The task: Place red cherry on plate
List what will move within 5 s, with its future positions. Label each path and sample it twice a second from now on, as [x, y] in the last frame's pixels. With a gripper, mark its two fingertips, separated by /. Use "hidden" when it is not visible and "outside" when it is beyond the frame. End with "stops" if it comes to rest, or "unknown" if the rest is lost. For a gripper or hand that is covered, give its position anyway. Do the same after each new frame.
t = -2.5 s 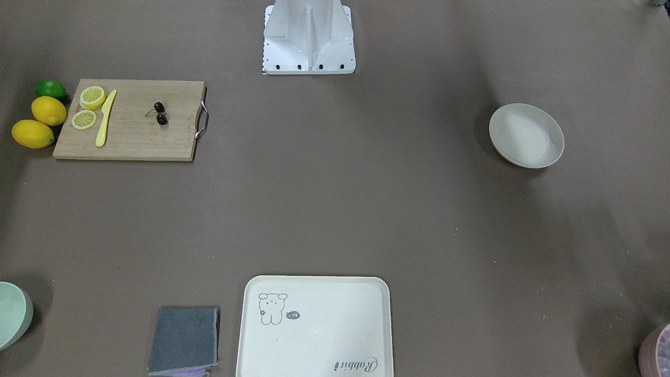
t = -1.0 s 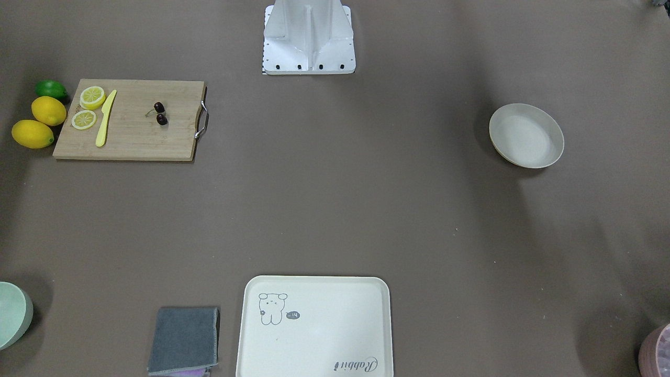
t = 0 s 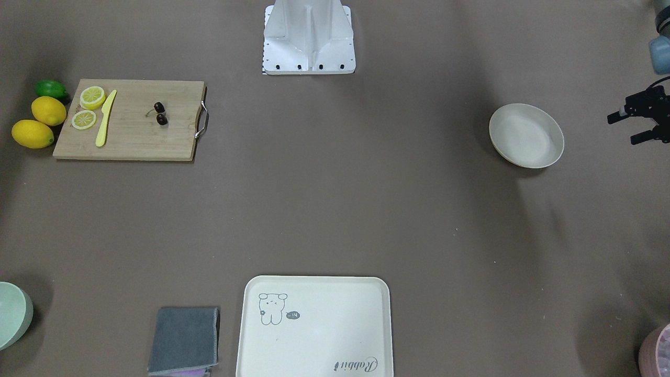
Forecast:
robot's left gripper: [630, 141]/[608, 122] [620, 155]/[598, 136] [613, 170]/[590, 150] [598, 164]/[575, 145] [580, 168]/[556, 151] [570, 168]/[547, 151] [569, 167]/[547, 150] [565, 160]/[545, 143] [562, 154]/[545, 138] [558, 150]/[548, 141] [556, 146]/[555, 145]

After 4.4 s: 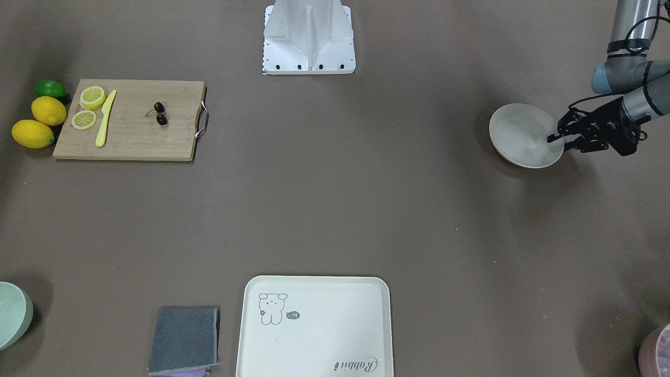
round cream plate: [527, 135] [527, 128] [502, 131] [476, 134] [441, 138] [365, 143] [341, 146] [328, 150] [314, 153] stops
robot's left gripper: [561, 152]/[547, 139] [555, 146]/[554, 145] [554, 145]/[553, 144] [527, 141]/[526, 141] [473, 159]/[472, 159] [403, 158]/[402, 157] [365, 149]/[364, 148] [356, 155]/[354, 154] [351, 161]/[349, 160] [356, 165]/[344, 161] [378, 172]/[346, 159]

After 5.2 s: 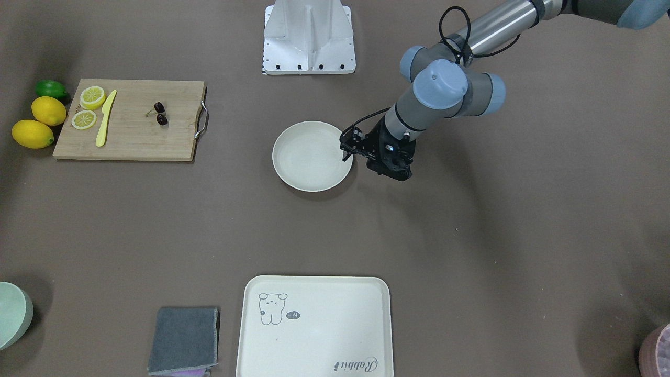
robot's left gripper: [399, 174]/[367, 161] [520, 172]/[489, 154] [595, 156]/[568, 138] [610, 155]/[584, 139] [607, 157]/[581, 141] [607, 158]/[581, 141] stops
robot's right gripper: outside outside outside outside [53, 29]/[2, 33] [109, 36]/[60, 37] [142, 62]/[97, 61] [155, 95]/[116, 94] [167, 111]/[131, 111] [175, 114]/[142, 114] [177, 113]/[154, 112]

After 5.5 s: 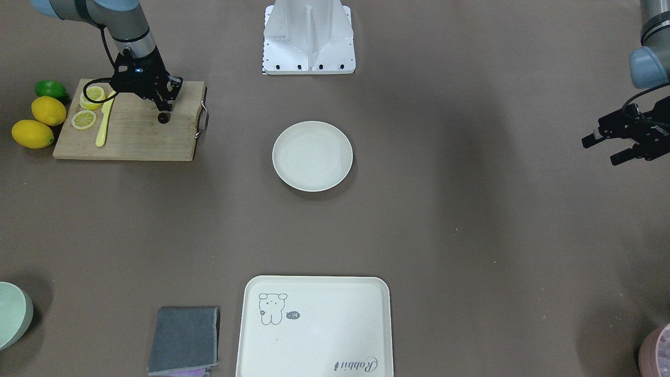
pair of dark red cherries: [163, 113] [158, 116] [137, 99] [115, 80] [184, 98] [274, 131] [313, 155] [311, 168] [311, 162] [312, 156] [312, 150]
robot's left gripper: [611, 161]/[584, 145] [611, 162]/[584, 145] [611, 162]/[584, 146] [612, 164]/[585, 149] [625, 166]/[598, 152] [633, 166]/[606, 154] [634, 166]/[607, 155] [633, 169]/[606, 158] [632, 172]/[604, 162] stops
robot's right gripper: [170, 109]/[163, 109] [162, 102]/[156, 102] [116, 73]/[109, 73] [108, 50]/[99, 50] [181, 74]/[171, 74] [281, 109]/[271, 108] [326, 143]/[318, 142] [314, 156]/[307, 155] [314, 149]/[307, 148] [317, 143]/[310, 142] [318, 141]/[310, 140]

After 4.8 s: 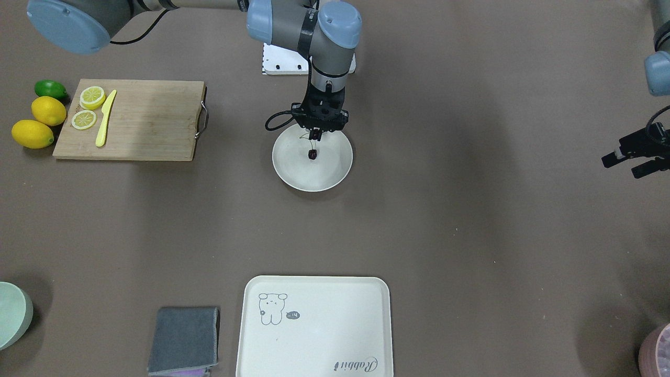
robot's left gripper: [633, 174]/[604, 164] [632, 175]/[604, 164] [633, 175]/[605, 165] [634, 175]/[606, 164] [618, 170]/[589, 153] [617, 190]/[581, 176] outside/[663, 188] outside outside outside outside
robot's right gripper: [318, 141]/[312, 140] [320, 141]/[307, 139] [322, 128]/[288, 125] [212, 128]/[164, 128] [17, 141]/outside outside outside outside outside outside outside

